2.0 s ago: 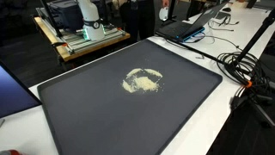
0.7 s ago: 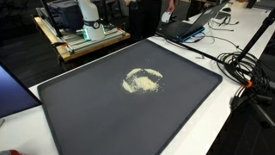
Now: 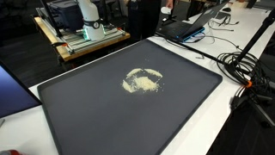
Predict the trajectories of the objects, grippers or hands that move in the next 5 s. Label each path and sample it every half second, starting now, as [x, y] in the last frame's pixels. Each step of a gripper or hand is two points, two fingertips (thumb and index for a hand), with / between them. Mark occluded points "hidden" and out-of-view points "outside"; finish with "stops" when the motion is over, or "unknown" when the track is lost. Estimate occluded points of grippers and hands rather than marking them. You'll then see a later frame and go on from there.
white plastic scraper with markers: [166, 10] [153, 15] [152, 8] [150, 2] [146, 1] [144, 0] [147, 0] [152, 0] [158, 0] [167, 9] [173, 32]
hand on the right: [166, 7]/[169, 9] [154, 11]/[156, 15] [153, 8]/[151, 13] [150, 4]/[147, 9] [147, 4]/[143, 9] [146, 3]/[141, 8] [149, 3]/[143, 8] [148, 10]/[142, 13] [151, 18]/[149, 19] [163, 11]/[164, 14] [157, 5]/[159, 8]
hand on the left: outside outside outside outside outside outside outside outside outside [124, 4]/[123, 8] [121, 9]/[121, 14]
gripper: [134, 8]/[137, 1] outside outside outside outside outside outside outside outside [158, 5]/[158, 5] [164, 33]/[164, 33]

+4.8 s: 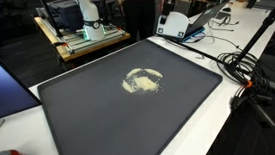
white plastic scraper with markers: [173, 25] [174, 42] [177, 44] [177, 49] [176, 53] [175, 57] [174, 61] [177, 66] [174, 69] [162, 67] [156, 65]
hand on the right: [159, 7]/[161, 10] [154, 3]/[156, 6] [157, 3]/[159, 6] outside outside outside [159, 6]/[160, 9] [159, 6]/[160, 9] [158, 6]/[160, 9] outside outside
gripper: [162, 24]/[162, 23] [165, 39]/[165, 39] [168, 41]/[168, 41] [170, 46]/[171, 46] [171, 48]/[172, 48] [170, 52]/[170, 52] [168, 56]/[168, 56] [169, 62]/[170, 61] [165, 66]/[165, 66] [151, 63]/[151, 62] [147, 62]/[147, 61]

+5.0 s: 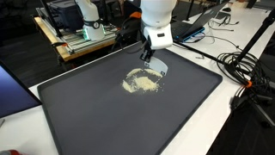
white plastic scraper with markers: [156, 65] [148, 73] [141, 80] [134, 85] [129, 83] [124, 80] [120, 77] [116, 70] [119, 60] [126, 56] [124, 58]
gripper: [147, 62]/[147, 61] [140, 69]/[140, 69] [134, 77]/[134, 76] [131, 78]/[131, 78] [129, 74]/[129, 74] [127, 73]/[127, 72] [124, 70]/[125, 70] [123, 65]/[123, 65] [119, 56]/[120, 56] [126, 53]/[126, 53] [120, 55]/[121, 55]

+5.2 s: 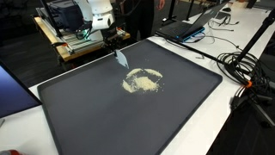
white plastic scraper with markers: [122, 59] [122, 38] [139, 23] [154, 39] [152, 60] [152, 63] [149, 71] [148, 76] [148, 78] [148, 79] [150, 80]
gripper: [116, 56]/[117, 56] [109, 40]/[110, 40] [128, 9]/[129, 9] [146, 38]/[146, 37] [143, 56]/[143, 56] [143, 60]/[143, 59] [139, 69]/[139, 69] [139, 75]/[139, 75] [139, 77]/[139, 76] [138, 79]/[138, 79] [140, 82]/[140, 81]

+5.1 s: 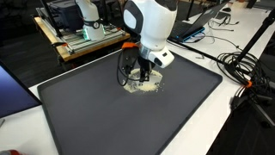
white plastic scraper with markers: [150, 80] [152, 83] [152, 87] [151, 90] [152, 84] [153, 77] [153, 71] [150, 67] [151, 64] [158, 58] [167, 48]
gripper: [141, 82]/[141, 81] [142, 84]/[142, 83] [142, 87]/[142, 86] [141, 90]/[141, 89] [140, 87]/[140, 86] [141, 77]/[141, 76] [144, 69]/[144, 68] [141, 65]/[142, 65] [141, 65]/[141, 64] [150, 57]/[150, 56] [158, 46]/[158, 46]

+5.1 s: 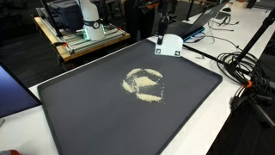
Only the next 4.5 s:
white plastic scraper with markers: [169, 46] [173, 52] [175, 56] [176, 60] [177, 64] [176, 63] [174, 63] [166, 60] [159, 58] [156, 60]
gripper: [160, 44]/[160, 44] [165, 49]/[165, 50] [166, 59]/[166, 59] [170, 60]/[170, 60] [170, 60]/[171, 60] [173, 59]/[173, 59] [169, 58]/[169, 58] [154, 58]/[154, 57] [146, 55]/[147, 54] [143, 59]/[143, 59]

